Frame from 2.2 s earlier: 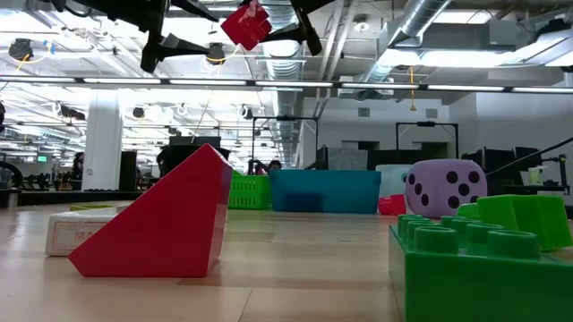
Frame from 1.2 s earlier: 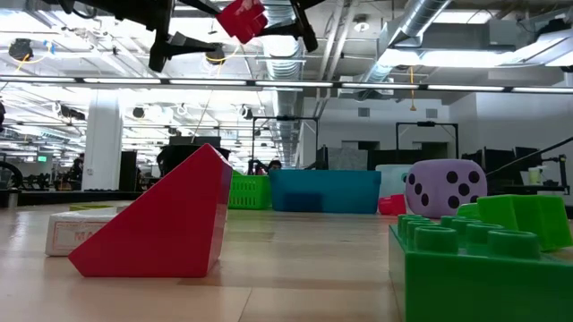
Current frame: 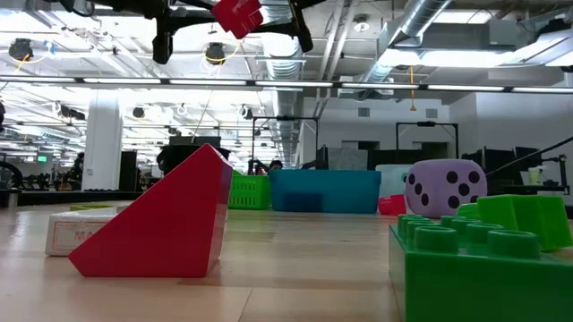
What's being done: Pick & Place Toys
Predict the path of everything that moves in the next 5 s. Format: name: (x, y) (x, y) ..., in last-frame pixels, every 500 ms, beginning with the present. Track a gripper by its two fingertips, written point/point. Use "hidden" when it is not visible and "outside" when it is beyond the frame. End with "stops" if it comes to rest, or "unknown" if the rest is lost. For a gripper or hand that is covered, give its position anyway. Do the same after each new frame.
red toy brick: (236, 14) (237, 6) (229, 19) (225, 37) (240, 82) (247, 123) (244, 150) (249, 167) (252, 174) stops
robot's left gripper: (223, 28)/(224, 22) (224, 24)/(224, 24) (222, 33)/(222, 33) (203, 48)/(203, 48) (225, 89)/(225, 89) (230, 128)/(230, 128) (225, 150)/(228, 148) (232, 140)/(241, 129) (226, 28)/(228, 6) outside outside
robot's right gripper: outside/(245, 21) outside/(246, 19) outside/(253, 27) outside/(272, 34) outside/(277, 14) outside/(270, 2) outside outside/(271, 1) outside outside/(329, 12) outside

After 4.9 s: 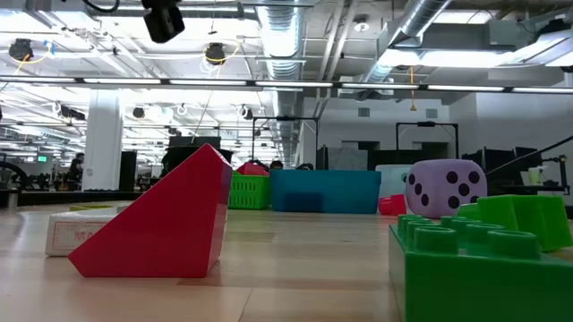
light green toy brick: (518, 223) (518, 223) (518, 223) (518, 223) (518, 223) (502, 222) (480, 220) (482, 221) stops
robot's right gripper: outside outside outside outside/(552, 17) (552, 113)/(496, 138) outside/(500, 202) (547, 194)/(476, 199) (556, 182)/(480, 188) (527, 182)/(461, 185) (482, 178)/(428, 183) (472, 173)/(424, 187)

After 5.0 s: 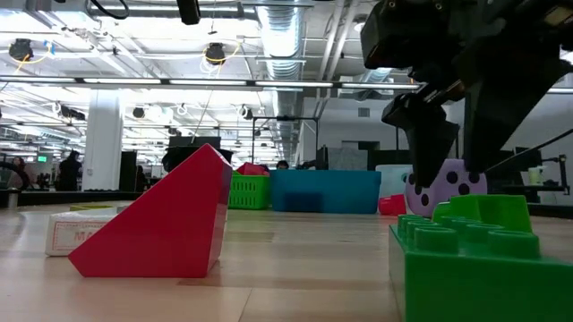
light green toy brick: (484, 221) (484, 221) (484, 220) (457, 188) (354, 65) hidden (263, 30) (246, 84) (233, 114) (239, 127) (244, 146)
robot's left gripper: outside outside outside outside outside outside outside (167, 12)/outside stops
robot's right gripper: (472, 173)/(424, 187) (494, 201)/(439, 212) (502, 235)/(451, 236) (462, 212)/(445, 217) (312, 42)/(322, 59) outside (256, 42)/(271, 51) (234, 75)/(247, 86) (217, 119)/(230, 129) (231, 131)/(244, 137) (231, 131)/(247, 138)

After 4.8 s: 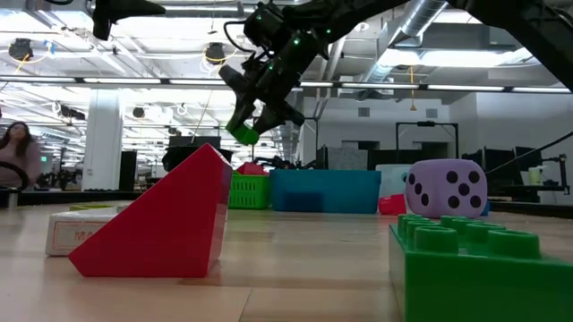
light green toy brick: (244, 134) (245, 163) stops
robot's left gripper: (168, 11)/outside (168, 11)/outside (168, 11)/outside (168, 11)/outside (168, 9)/outside outside outside outside outside (81, 73)/(53, 51) (85, 136)/(52, 122)
robot's right gripper: (233, 131)/(248, 138) (227, 127)/(243, 136) (217, 113)/(234, 126) outside/(239, 19) outside outside outside outside outside outside outside

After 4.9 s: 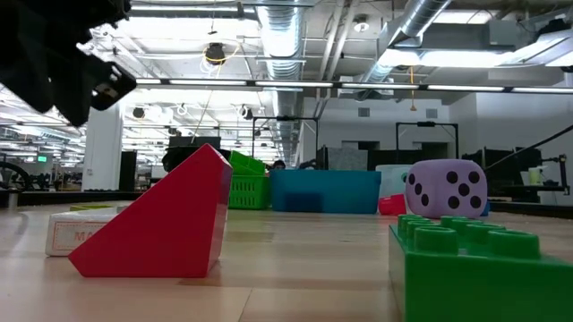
small yellow box: (93, 212) (93, 212) (93, 212) (93, 212) (102, 170) (116, 100) (131, 30) hidden hidden hidden hidden
robot's left gripper: (81, 125)/(52, 112) (120, 146)/(70, 131) (127, 157)/(71, 151) (132, 199)/(75, 205) (125, 216)/(68, 228) (96, 220)/(71, 221) (156, 46)/(147, 24) outside outside outside outside

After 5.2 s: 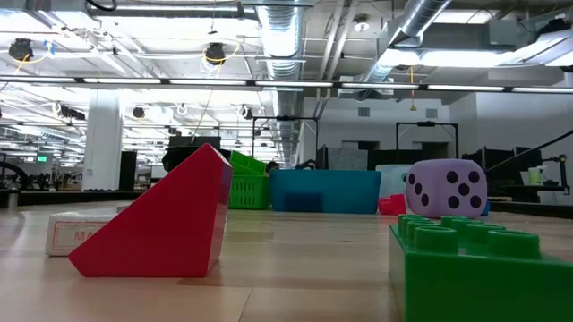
robot's right gripper: outside outside outside outside outside outside (323, 67)/(327, 69) (333, 112)/(337, 114) (323, 110)/(340, 118) (313, 82)/(333, 98) outside

